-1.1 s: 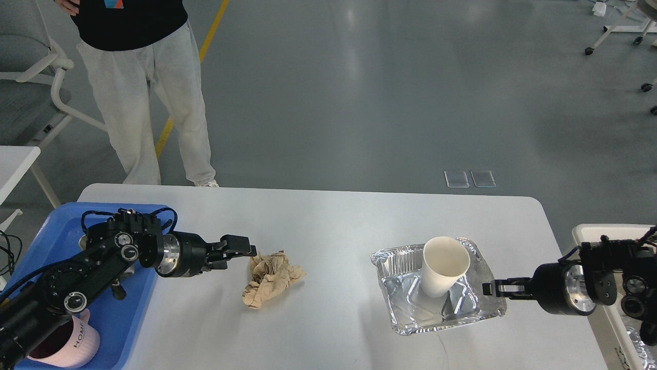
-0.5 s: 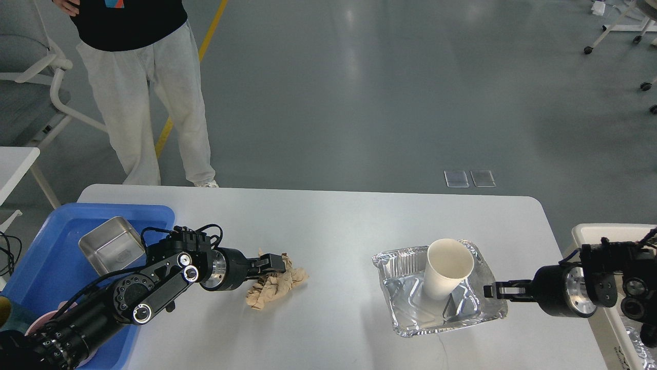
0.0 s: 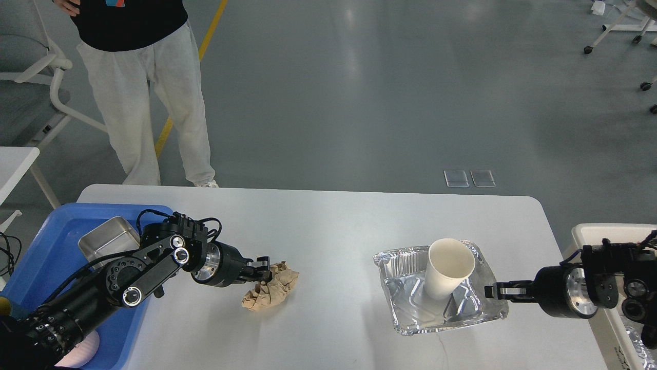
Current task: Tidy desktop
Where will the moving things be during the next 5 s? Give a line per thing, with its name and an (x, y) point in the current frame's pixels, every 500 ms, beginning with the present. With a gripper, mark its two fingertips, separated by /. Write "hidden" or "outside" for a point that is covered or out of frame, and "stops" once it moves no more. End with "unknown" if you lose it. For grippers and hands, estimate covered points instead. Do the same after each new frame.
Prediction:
crumpled brown paper: (271, 287) (216, 235) (149, 173) (158, 147) (263, 166) (378, 232) (401, 246) (393, 247) (397, 261) (406, 289) (409, 294)
aluminium foil tray: (440, 289) (438, 287) (435, 285) (433, 284) (430, 282) (430, 283) (437, 273) (439, 266) (437, 268) (433, 273) (432, 274)
white paper cup: (449, 268) (447, 267) (444, 265) (443, 264) (441, 260) (441, 261) (448, 252) (450, 247) (448, 246) (442, 255) (439, 256)
robot's left gripper: (270, 278)/(270, 278) (227, 241)/(227, 241) (143, 158)/(143, 158) (103, 105)/(103, 105) (262, 156)/(262, 156) (381, 220)/(381, 220) (399, 229)/(399, 229) (386, 227)/(385, 228) (398, 231)/(385, 242) (402, 218)/(377, 244) (394, 204)/(371, 232)
robot's right gripper: (482, 290)/(482, 290) (481, 289)/(481, 289) (476, 288)/(476, 288) (475, 286)/(475, 286) (470, 283)/(470, 283) (468, 285)/(468, 285) (473, 276)/(473, 276) (477, 269)/(477, 269) stops

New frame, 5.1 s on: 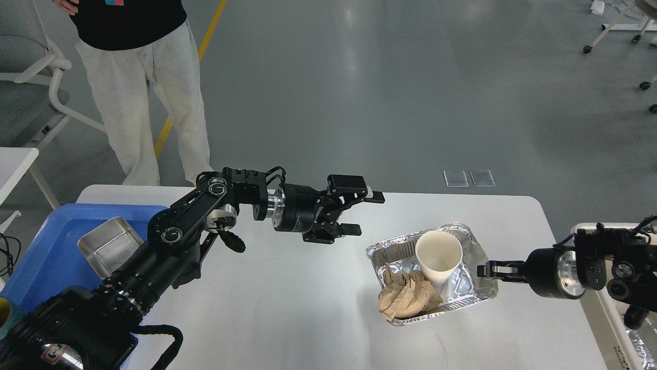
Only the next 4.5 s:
crumpled brown paper: (409, 294) (421, 278) (482, 214) (578, 212) (644, 242) (651, 268) hidden hidden hidden hidden
aluminium foil tray: (432, 273) (447, 258) (516, 205) (614, 214) (656, 246) (656, 277) (656, 338) stops
white paper cup: (438, 256) (453, 244) (526, 196) (629, 204) hidden hidden (648, 354) hidden hidden hidden
robot's left gripper: (390, 202)/(368, 231) (327, 143)/(317, 179) (237, 94)/(245, 134) (185, 85)/(208, 124) (161, 87)/(188, 124) (153, 88)/(181, 124) (152, 87)/(181, 124) (158, 87)/(186, 125) (148, 83)/(182, 119) (154, 82)/(189, 116)
robot's right gripper: (473, 269)/(473, 269) (483, 265)/(483, 265) (545, 228)/(545, 228) outside outside outside outside outside (630, 164)/(620, 203) (564, 108)/(534, 141)

